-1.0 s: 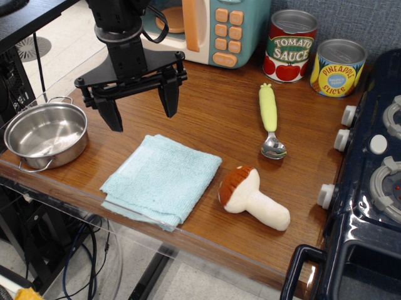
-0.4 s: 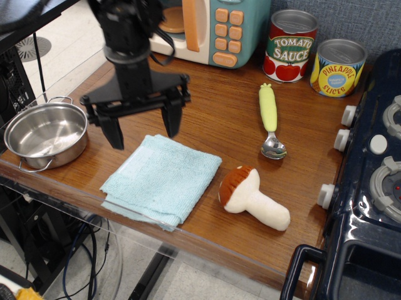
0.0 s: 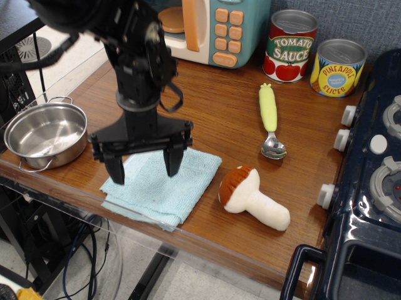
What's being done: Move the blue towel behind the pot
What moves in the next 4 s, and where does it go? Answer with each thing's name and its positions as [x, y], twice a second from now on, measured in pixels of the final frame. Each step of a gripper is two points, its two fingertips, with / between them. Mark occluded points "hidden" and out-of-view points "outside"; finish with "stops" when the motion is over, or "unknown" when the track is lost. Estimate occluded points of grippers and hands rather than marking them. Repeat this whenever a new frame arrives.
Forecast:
light blue folded towel: [161, 181] [165, 175] [175, 156] [188, 122] [164, 100] [129, 85] [125, 84] stops
black robot gripper: [120, 184]/[172, 176] [129, 189]/[178, 183] [143, 170]/[188, 164] [160, 132]/[199, 125] [140, 111]/[175, 102] [108, 98]/[141, 87] [105, 99]/[137, 87] [100, 78]/[136, 63] [99, 69]/[136, 53]

